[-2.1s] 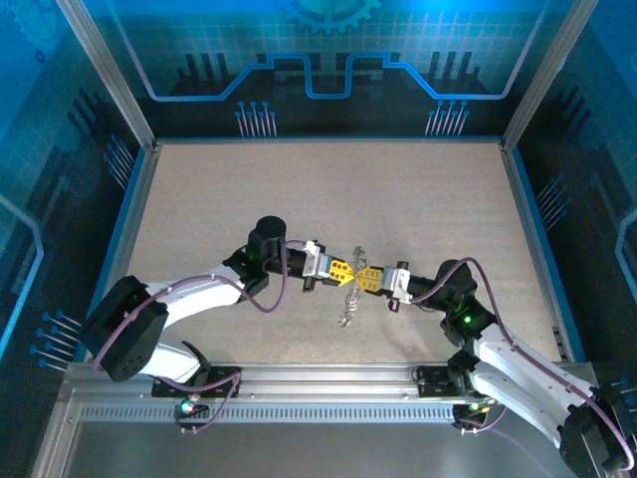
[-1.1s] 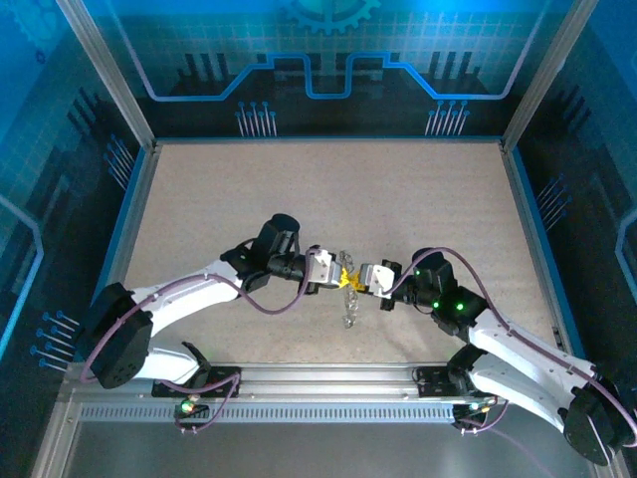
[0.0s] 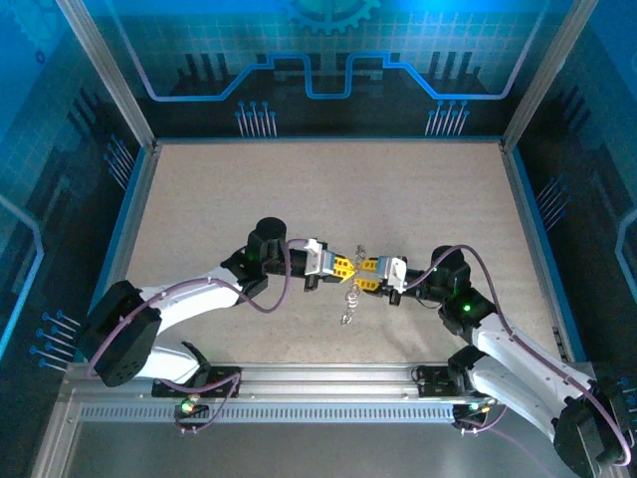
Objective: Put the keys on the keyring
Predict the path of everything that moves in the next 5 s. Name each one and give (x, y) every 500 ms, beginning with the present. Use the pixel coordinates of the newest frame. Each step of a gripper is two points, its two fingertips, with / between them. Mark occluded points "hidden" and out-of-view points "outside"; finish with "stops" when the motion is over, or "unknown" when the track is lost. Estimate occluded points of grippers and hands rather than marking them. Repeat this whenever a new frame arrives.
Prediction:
robot's left gripper: (355, 272)/(354, 272) (355, 273)/(355, 274) (352, 279)/(351, 282) (353, 280)/(352, 280) (359, 276)/(359, 277) (360, 277)/(360, 277) (361, 277)/(361, 278) (363, 276)/(363, 277) (364, 277)/(364, 278) (362, 278)/(362, 280) (357, 281)/(356, 285)
robot's right gripper: (356, 278)/(358, 268) (357, 273)/(357, 272) (354, 279)/(354, 279) (356, 281)/(357, 276) (361, 276)/(363, 269) (363, 277)/(364, 273) (362, 279)/(363, 274) (364, 280)/(365, 274) (366, 277)/(366, 276) (365, 279)/(365, 279) (364, 281)/(364, 281)

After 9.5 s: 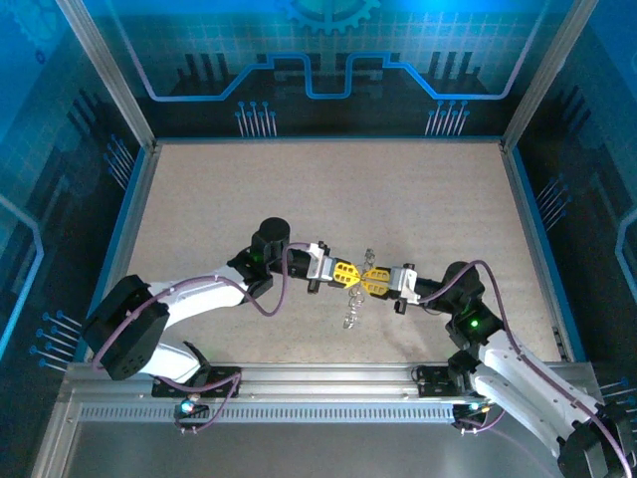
metal keyring holder with rings: (360, 288) (360, 287) (350, 294) stops
key with red tag: hidden hidden (240, 271) (240, 271) (240, 271) (247, 272) (251, 272) stops
robot's left gripper: (360, 278)/(360, 279) (357, 266)/(354, 288) (302, 221)/(320, 251) (222, 270)/(245, 258) (232, 270)/(248, 264) (242, 270)/(258, 267) (241, 275)/(252, 271) (242, 279)/(251, 273) (242, 277)/(252, 271) (245, 272)/(253, 266) (246, 272)/(255, 265)
robot's right gripper: (362, 280)/(363, 275) (364, 277)/(365, 276) (353, 287)/(353, 287) stops

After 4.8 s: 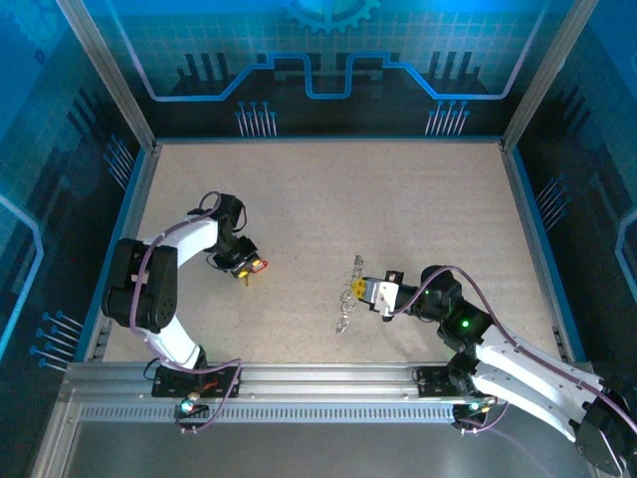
key with red tag: (254, 270) (253, 273) (249, 283) (250, 283) (250, 283) (252, 282) (253, 281) (254, 280) hidden (326, 286) (324, 285)
robot's left gripper: (246, 272)/(254, 265) (245, 275)/(255, 267) (243, 276)/(253, 269) (242, 276)/(253, 269) (244, 279)/(253, 273) (247, 277)/(254, 272) (249, 276)/(253, 274) (252, 272)/(252, 272) (288, 238)/(288, 239) (313, 272)/(314, 273) (326, 286)/(326, 287)

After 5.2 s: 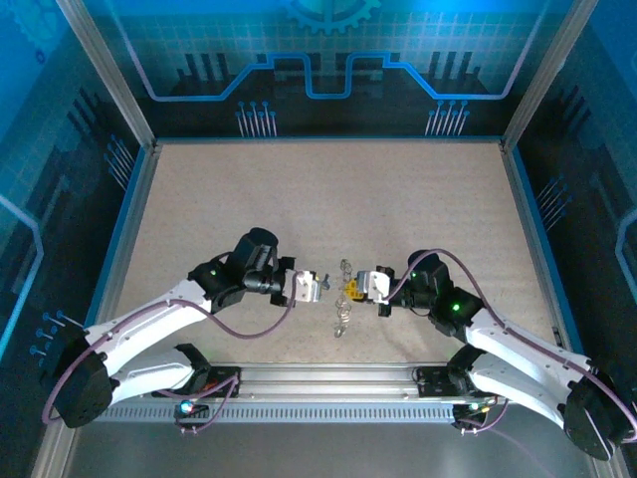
metal keyring holder with rings: (343, 298) (337, 304) (338, 305) (338, 305) stops
key with yellow tag: (345, 289) (343, 295) (344, 296) (345, 298) (345, 299) (344, 300) (344, 303) stops
key with red tag: (322, 285) (324, 298) (327, 297) (330, 295) (331, 296) (331, 300) stops
robot's left gripper: (319, 286)/(319, 286) (322, 298)/(322, 298) (333, 289)/(333, 290) (332, 291)/(332, 292) (331, 295)/(330, 295) (332, 300)/(332, 300) stops
robot's right gripper: (346, 289)/(346, 289) (340, 294)/(340, 294) (332, 300)/(332, 300) (342, 296)/(342, 296) (342, 299)/(342, 299) stops

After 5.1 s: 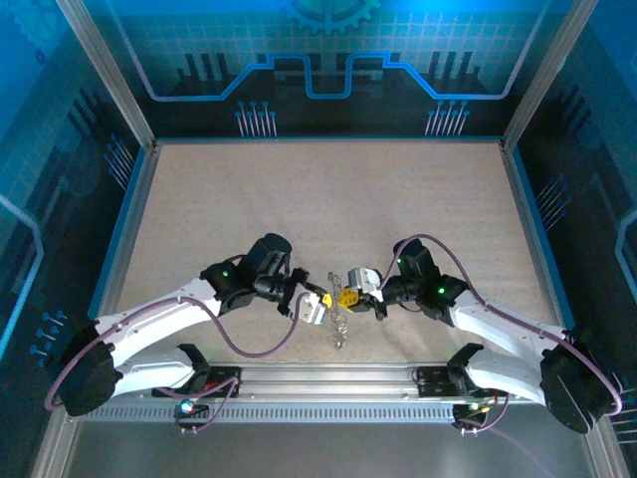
key with red tag: (329, 305) (328, 305) (326, 305) (327, 306) (328, 307) (328, 307) (329, 307) (331, 307) (334, 304) (338, 300) (342, 297)
robot's left gripper: (330, 303)/(329, 304) (326, 301)/(326, 302) (326, 304)/(326, 305) (328, 304)/(328, 305) (329, 306)/(329, 307) (328, 307)/(328, 308) (329, 306)/(329, 307) (331, 307)/(331, 308) (333, 305)/(331, 312) (336, 294)/(335, 307) (329, 274)/(330, 288)

